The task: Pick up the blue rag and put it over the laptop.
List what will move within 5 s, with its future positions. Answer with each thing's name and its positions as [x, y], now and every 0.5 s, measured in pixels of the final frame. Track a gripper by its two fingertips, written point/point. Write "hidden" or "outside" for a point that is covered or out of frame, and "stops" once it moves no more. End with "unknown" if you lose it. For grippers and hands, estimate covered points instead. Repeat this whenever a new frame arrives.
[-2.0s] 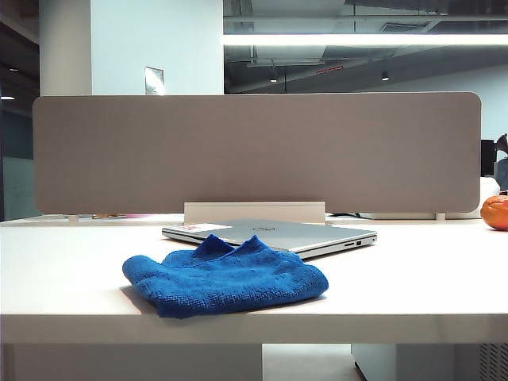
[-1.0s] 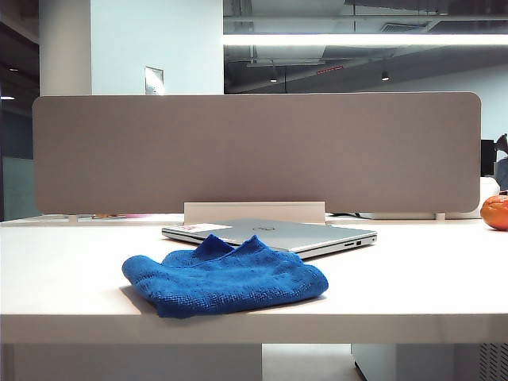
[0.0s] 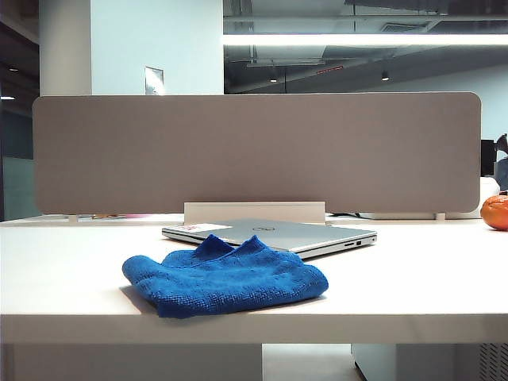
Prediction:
blue rag: [225, 280] [225, 280] [225, 280] [225, 280] [225, 280] [225, 280] [225, 280] [227, 280] [237, 275] [252, 234] [259, 157]
robot's left gripper: outside outside outside [12, 81]/[13, 80] [106, 162]/[107, 161] [116, 258]/[160, 237] [126, 281]/[171, 260] [136, 288]/[180, 267] [158, 293]/[168, 289] [222, 205]/[223, 204] [251, 95]/[252, 94]

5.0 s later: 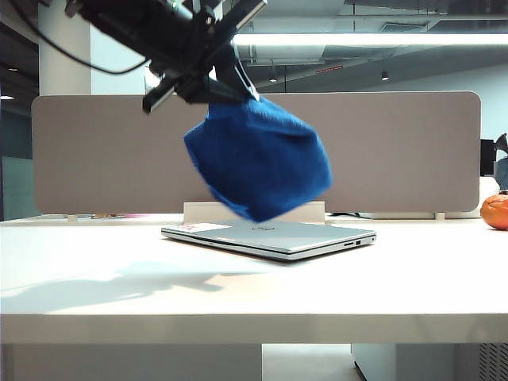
blue rag: [259, 157] [257, 157] [265, 177] [256, 205] [252, 217] [251, 222] stops
robot's left gripper: [252, 101]/[254, 100] [238, 95]/[239, 95] [268, 136]/[269, 136] [257, 179]/[258, 179] [231, 209]/[265, 201] [197, 205]/[236, 197] [193, 136]/[193, 135] [176, 84]/[177, 84] [107, 99]/[108, 99] [31, 113]/[32, 113] outside

